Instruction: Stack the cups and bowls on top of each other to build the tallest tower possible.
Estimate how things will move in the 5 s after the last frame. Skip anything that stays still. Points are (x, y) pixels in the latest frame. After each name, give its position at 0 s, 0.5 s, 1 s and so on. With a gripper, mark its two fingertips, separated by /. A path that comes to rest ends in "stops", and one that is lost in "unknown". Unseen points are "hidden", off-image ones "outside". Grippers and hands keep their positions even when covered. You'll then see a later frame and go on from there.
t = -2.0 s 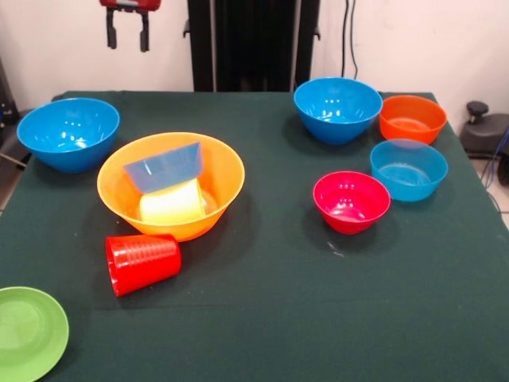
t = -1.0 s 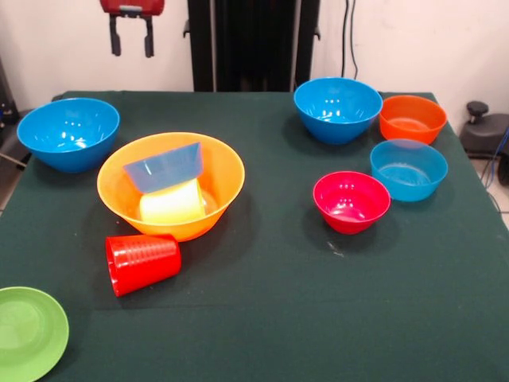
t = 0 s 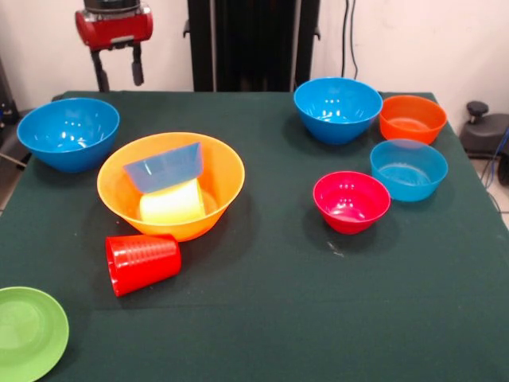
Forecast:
robot gripper: (105, 92)/(139, 84) (101, 113)/(140, 104) (113, 120)/(154, 110) (118, 121)/(158, 113) (110, 121)/(151, 113) (93, 118)/(134, 111) (70, 111)/(110, 107) (59, 111)/(100, 107) (68, 116)/(107, 112) (92, 126)/(128, 120) (101, 130)/(135, 122)

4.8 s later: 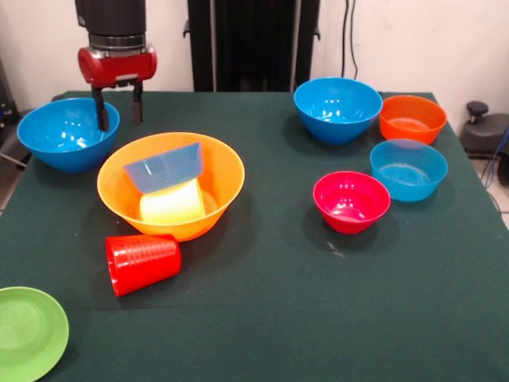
robot gripper: (104, 131)/(138, 123) (96, 128)/(130, 121) (89, 127)/(124, 119) (90, 127)/(126, 120) (97, 127)/(131, 120) (95, 123)/(130, 117) (88, 114)/(125, 112) (93, 109)/(129, 109) (101, 106)/(136, 107) (97, 104)/(134, 105) (84, 102)/(121, 101)

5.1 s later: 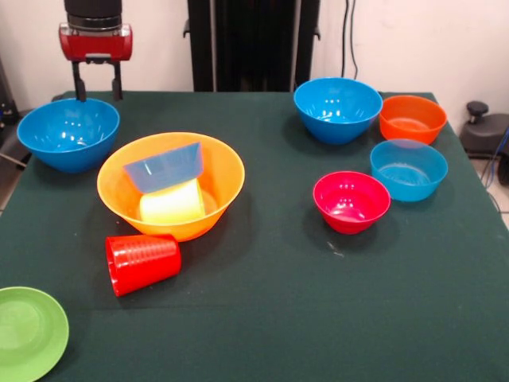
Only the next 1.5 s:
robot gripper: (81, 101)/(118, 100) (90, 107)/(127, 104) (105, 116)/(141, 112) (130, 132)/(163, 126)

